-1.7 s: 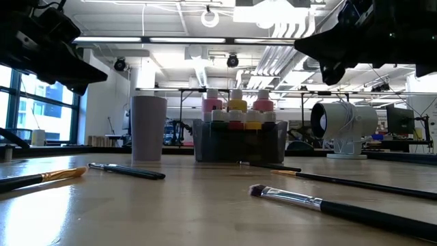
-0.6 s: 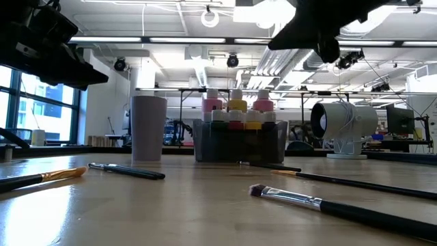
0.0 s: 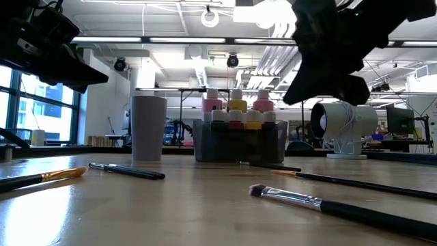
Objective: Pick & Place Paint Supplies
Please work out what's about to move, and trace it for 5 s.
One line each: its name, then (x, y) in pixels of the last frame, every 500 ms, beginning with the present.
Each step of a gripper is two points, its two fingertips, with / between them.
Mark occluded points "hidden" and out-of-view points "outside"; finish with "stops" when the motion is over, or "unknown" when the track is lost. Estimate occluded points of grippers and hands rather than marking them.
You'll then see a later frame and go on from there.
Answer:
long thin black paintbrush with gold ferrule: (356, 184) (356, 184) (356, 184) (356, 184) (354, 183) (357, 184) (349, 185) (343, 185) (356, 186) (382, 187) (397, 188)
small black paintbrush with silver ferrule: (270, 166) (270, 166) (270, 166) (270, 166) (270, 166) (270, 166) (272, 166) (273, 165) (274, 165) (280, 165) (282, 165)
robot's right gripper: (284, 103)/(284, 103) (264, 129)/(264, 129) (275, 143)/(275, 143) (276, 157)/(283, 162) (269, 174)/(275, 177) (282, 180)/(288, 182) (301, 171)/(307, 171) (310, 174)/(312, 174) (300, 148)/(300, 148) (371, 142)/(371, 142) (381, 111)/(381, 111)

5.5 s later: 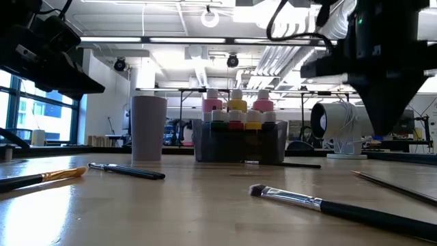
long thin black paintbrush with gold ferrule: (397, 188) (398, 188) (397, 188) (396, 188) (396, 188) (396, 188) (396, 188) (395, 188) (395, 188) (397, 185) (395, 172)
robot's right gripper: (382, 133)/(382, 133) (350, 155)/(350, 155) (354, 156)/(354, 156) (351, 157)/(355, 157) (355, 166)/(369, 166) (359, 174)/(369, 175) (352, 157)/(361, 157) (342, 164)/(351, 165) (343, 175)/(351, 176) (351, 176)/(351, 176) (344, 169)/(344, 169)

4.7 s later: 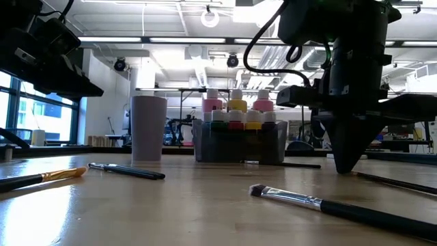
long thin black paintbrush with gold ferrule: (399, 184) (393, 164) (332, 114) (274, 68) (226, 45) (188, 44) (160, 49) (153, 68) (155, 93) (156, 96) (154, 96)
robot's right gripper: (350, 176)/(350, 176) (327, 146)/(327, 146) (296, 96)/(296, 96) (244, 40)/(244, 40) outside (193, 5)/(193, 6) (168, 10)/(168, 11) (159, 29)/(159, 29) (158, 53)/(158, 53) (157, 59)/(157, 59) (158, 57)/(158, 57)

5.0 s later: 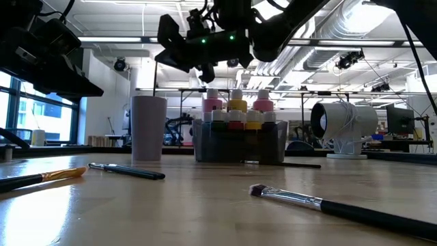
long thin black paintbrush with gold ferrule: (154, 96) (153, 122) stops
small black paintbrush with silver ferrule: (282, 165) (282, 165) (282, 165) (282, 165) (282, 165) (282, 165) (282, 165) (282, 165) (281, 165) (265, 165) (241, 166)
robot's right gripper: (158, 57)/(158, 57) (157, 56)/(158, 58) (158, 41)/(159, 43) (159, 4)/(160, 5) (207, 35)/(209, 36) (271, 98)/(272, 98) (273, 150)/(273, 150) (279, 152)/(279, 152) (286, 161)/(286, 161) (285, 168)/(285, 168) (251, 143)/(251, 143)

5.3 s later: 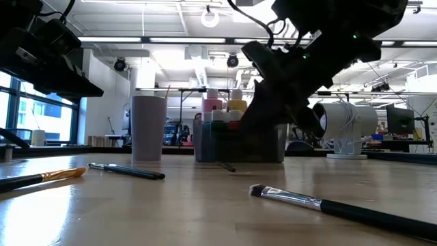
small black paintbrush with silver ferrule: (226, 166) (207, 166) (200, 166) (202, 166) (202, 166) (206, 166) (230, 168) (270, 170) (316, 172) (355, 172) (387, 172)
robot's right gripper: (238, 131)/(238, 131) (215, 91)/(215, 91) (200, 113)/(200, 113) (190, 120)/(190, 121) (183, 140)/(184, 140) (205, 165)/(205, 165) (224, 171)/(224, 171) (239, 127)/(239, 127) (343, 157)/(343, 157) (379, 158)/(379, 158) outside

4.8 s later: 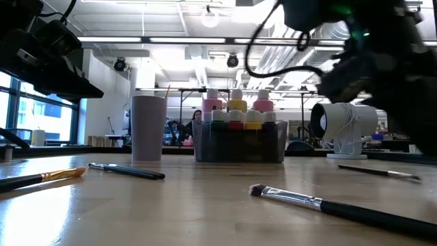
small black paintbrush with silver ferrule: (379, 172) (402, 172) (421, 172) (425, 173) stops
robot's right gripper: (431, 154)/(431, 154) outside outside outside outside outside outside outside outside outside outside

